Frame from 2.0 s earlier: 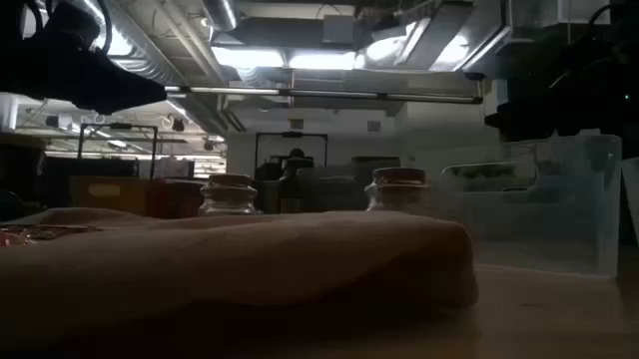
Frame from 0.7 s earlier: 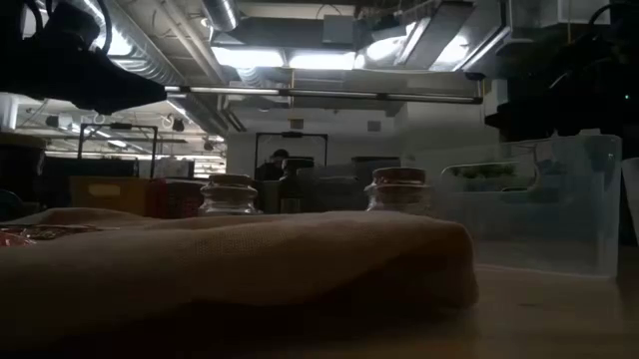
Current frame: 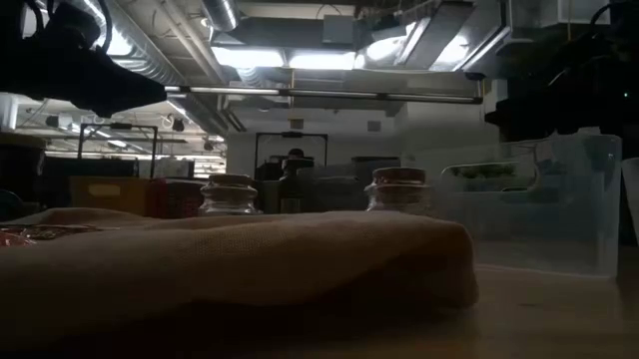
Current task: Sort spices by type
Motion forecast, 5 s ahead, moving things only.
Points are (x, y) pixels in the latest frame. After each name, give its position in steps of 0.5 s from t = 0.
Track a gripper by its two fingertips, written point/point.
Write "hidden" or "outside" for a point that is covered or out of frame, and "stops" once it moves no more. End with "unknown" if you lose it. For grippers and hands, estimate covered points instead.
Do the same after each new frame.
robot's left gripper: (165, 96)/(164, 89) (170, 78)/(168, 65) (178, 64)/(176, 52) (126, 77)/(126, 63) (85, 111)/(89, 101) (66, 126)/(75, 119) (30, 134)/(38, 124) (19, 139)/(23, 134) (13, 138)/(14, 132) (7, 137)/(9, 130) (25, 140)/(29, 130)

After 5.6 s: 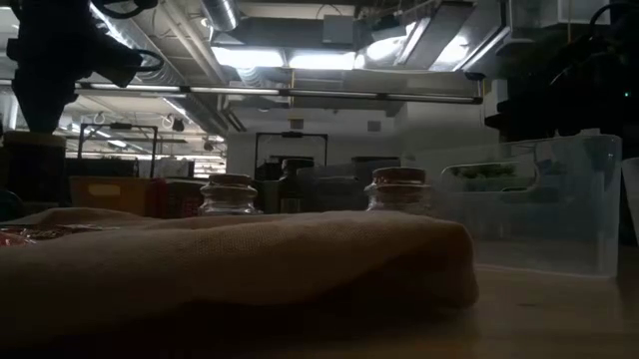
dark spice jar with yellow lid: (33, 177) (32, 177) (31, 177) (73, 155) (142, 115) (161, 115) (153, 145) (146, 176) (143, 180) (141, 185) (140, 188)
robot's left gripper: (45, 142)/(51, 131) (37, 170)/(42, 164) (38, 179)/(42, 175) (69, 162)/(79, 154) (156, 101)/(169, 89) (158, 117)/(172, 113) (143, 160)/(157, 160) (141, 175)/(156, 177) (141, 175)/(155, 176) (138, 169)/(150, 170) (142, 147)/(155, 145)

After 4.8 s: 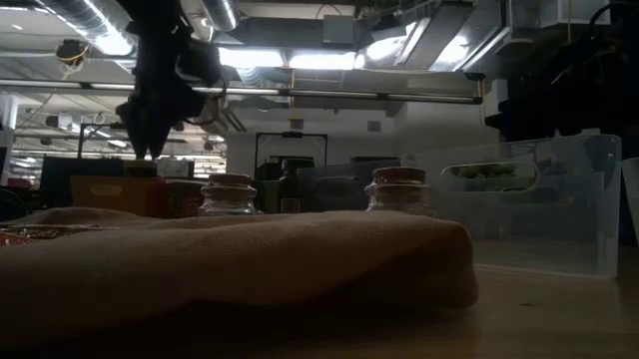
glass spice bottle with black cap: (293, 192) (293, 192) (293, 192) (293, 192) (293, 192) (293, 192) (295, 188) (297, 184) (294, 155) (275, 118) (246, 152)
robot's left gripper: (141, 157)/(154, 156) (156, 134)/(170, 131) (229, 117)/(240, 106) (273, 128)/(272, 122) (286, 171)/(283, 169) (301, 173)/(297, 171) (305, 180)/(302, 178) (306, 178)/(304, 176) (309, 135)/(310, 128) (281, 103)/(283, 95) (255, 141)/(258, 134)

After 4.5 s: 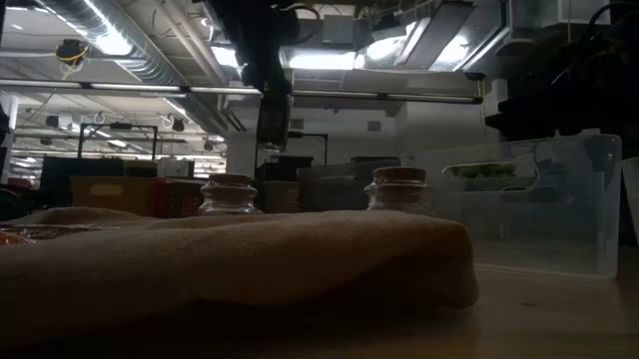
glass spice bottle with black cap: (275, 118) (246, 152) (241, 184) (238, 188) (235, 192) stops
robot's left gripper: (281, 103)/(283, 95) (255, 141)/(258, 134) (251, 170)/(256, 167) (241, 184)/(247, 180) (240, 182)/(246, 177) (244, 173)/(250, 169) (243, 117)/(249, 109) (232, 99)/(237, 90) (224, 112)/(229, 103) stops
robot's right gripper: (497, 113)/(485, 125) (497, 113)/(485, 125) (497, 113)/(485, 126) (497, 113)/(485, 125) (497, 112)/(485, 125) (495, 110)/(485, 123) (485, 85)/(483, 101) (449, 100)/(462, 105) (414, 137)/(428, 138) (412, 165)/(425, 164) (415, 177)/(429, 176)

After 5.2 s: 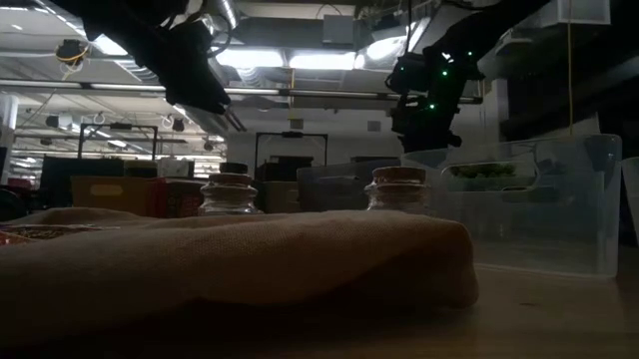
robot's right gripper: (410, 179)/(424, 179) (416, 174)/(430, 173) (416, 174)/(430, 173) (415, 172)/(427, 171) (431, 171)/(429, 169) (427, 180)/(424, 178) (433, 187)/(429, 184) (437, 187)/(433, 185) (437, 191)/(418, 184) (441, 207)/(419, 200) (442, 219)/(417, 212)

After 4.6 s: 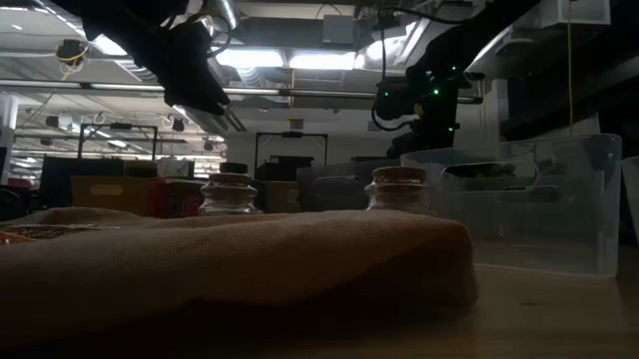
small brownish spice jar: hidden hidden hidden hidden (344, 126) (319, 70) (301, 33) (290, 14) (288, 8) (288, 12) (290, 17)
robot's left gripper: (222, 113)/(228, 104) (221, 115)/(226, 105) (219, 116)/(225, 107) (222, 114)/(228, 104) (238, 91)/(243, 83) (254, 83)/(257, 74) (285, 60)/(290, 54) (293, 49)/(298, 45) (294, 41)/(299, 36) (294, 41)/(299, 36) (289, 72)/(294, 65)
robot's right gripper: (442, 207)/(418, 200) (439, 224)/(414, 216) (437, 227)/(420, 221) (405, 191)/(392, 185) (330, 113)/(328, 112) (315, 49)/(312, 54) (296, 15)/(295, 24) outside/(283, 3) outside/(283, 2) outside/(284, 6) (306, 8)/(307, 16)

